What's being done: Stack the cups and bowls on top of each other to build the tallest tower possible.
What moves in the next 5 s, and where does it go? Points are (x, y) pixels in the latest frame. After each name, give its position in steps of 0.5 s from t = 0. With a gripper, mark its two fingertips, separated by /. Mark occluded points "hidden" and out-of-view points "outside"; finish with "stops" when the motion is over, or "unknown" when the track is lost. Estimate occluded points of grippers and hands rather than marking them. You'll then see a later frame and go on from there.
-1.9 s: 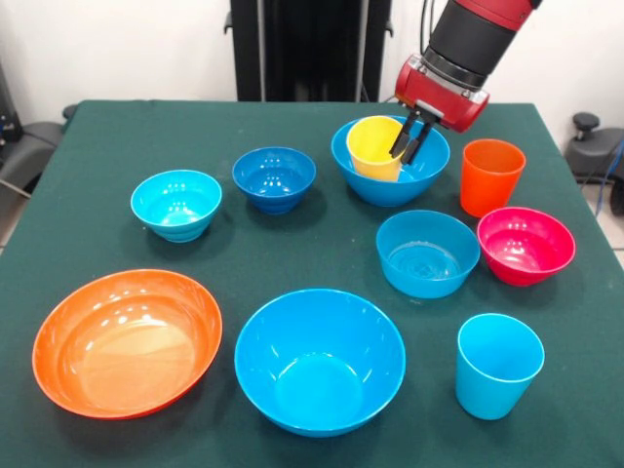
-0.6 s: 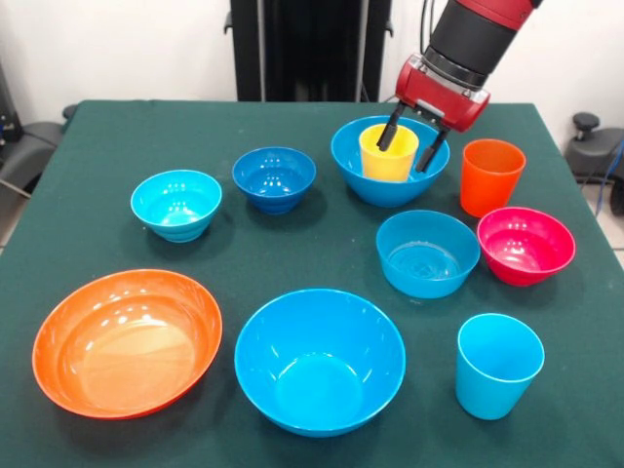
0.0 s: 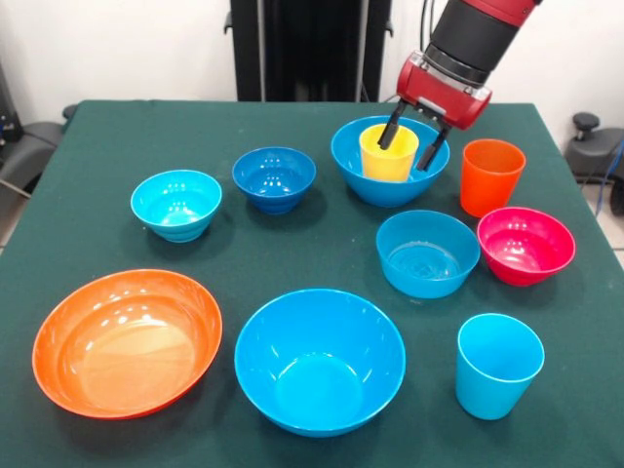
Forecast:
gripper: (418, 167)/(389, 151) (442, 151)/(411, 135) (455, 127)/(422, 111) (461, 117)/(427, 102) (452, 108)/(419, 92) (452, 108)/(419, 91) (455, 112)/(419, 95) (409, 122)/(374, 103) (366, 138)/(333, 117) (353, 151)/(321, 131) (320, 180)/(290, 159)

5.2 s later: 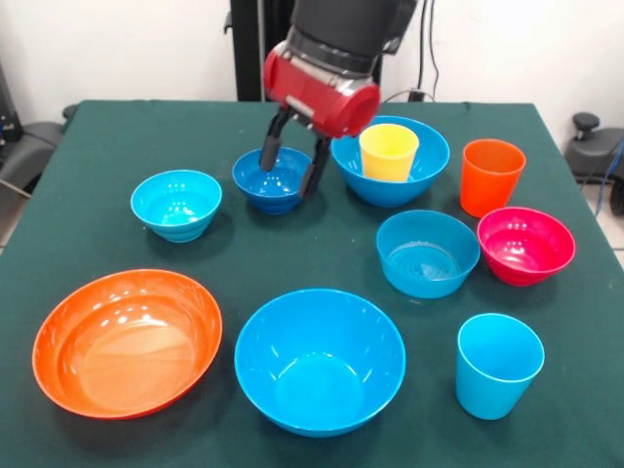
gripper: (298, 195)/(269, 174) (281, 221)/(253, 200) (317, 227)/(287, 206) (324, 227)/(293, 207) (314, 234)/(284, 213) (314, 258)/(284, 238) (315, 278)/(284, 257) (319, 290)/(288, 269) (319, 304)/(289, 283) (318, 317)/(287, 296) (313, 323)/(282, 302)

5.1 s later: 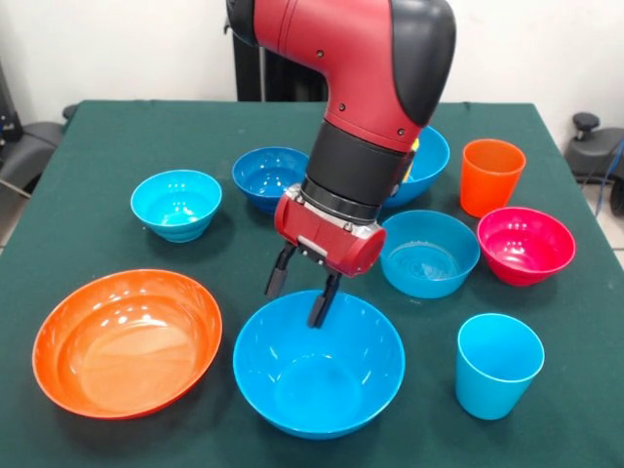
large blue bowl: (319, 364) (320, 368) (320, 368) (321, 369) (320, 366) (318, 352) (318, 349) (320, 344) (318, 345) stops
gripper: (311, 323)/(279, 302) (304, 329)/(273, 308) (304, 330)/(273, 309) (306, 331)/(274, 311) (301, 320)/(271, 300) (297, 302)/(268, 282) (314, 294)/(284, 274) (339, 295)/(308, 276) (322, 303)/(291, 284) (303, 309)/(273, 290) (299, 312)/(270, 293)

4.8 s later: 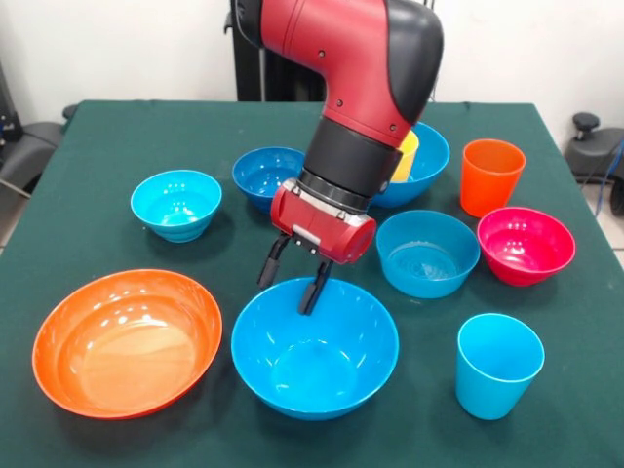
large blue bowl: (315, 348) (314, 344) (315, 345) (315, 345) (315, 345) (315, 345) (315, 340) (322, 336) (331, 333) (350, 316) (377, 257)
gripper: (300, 311)/(270, 291) (298, 312)/(270, 293) (299, 312)/(270, 293) (299, 312)/(270, 293) (298, 312)/(270, 292) (299, 311)/(270, 292) (299, 311)/(270, 292) (285, 300)/(284, 299) (285, 298)/(285, 298) (296, 286)/(296, 286) (323, 226)/(323, 226)

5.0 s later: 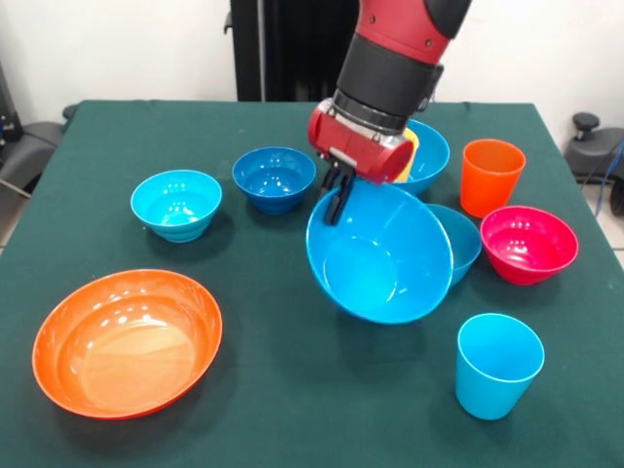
large blue bowl: (379, 251) (378, 231) (370, 224) (378, 200) (390, 169) (377, 160) (374, 147) (383, 126) (389, 117) (410, 101) (430, 99)
gripper: (323, 229)/(323, 229) (322, 206)/(322, 206) (313, 202)/(313, 202) (317, 182)/(317, 182) (331, 148)/(331, 148) (321, 132)/(321, 132) (314, 125)/(314, 125) (324, 104)/(324, 104) (330, 95)/(330, 95) (349, 83)/(349, 83) (368, 79)/(368, 79)

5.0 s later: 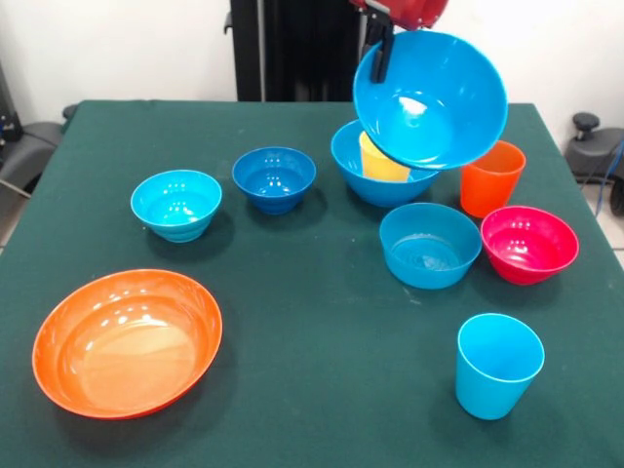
large blue bowl: (430, 99) (437, 99) (437, 84) (434, 80) (411, 81) (402, 84) (410, 86) (413, 88) (406, 105) (397, 122) (394, 126)
gripper: (371, 79)/(371, 79) (378, 80)/(378, 80) (380, 65)/(380, 65) (379, 61)/(379, 61) (359, 60)/(359, 60) (350, 64)/(350, 64) (359, 67)/(359, 67) (361, 69)/(361, 69) (357, 84)/(357, 84) (346, 101)/(346, 101) (344, 105)/(344, 105)

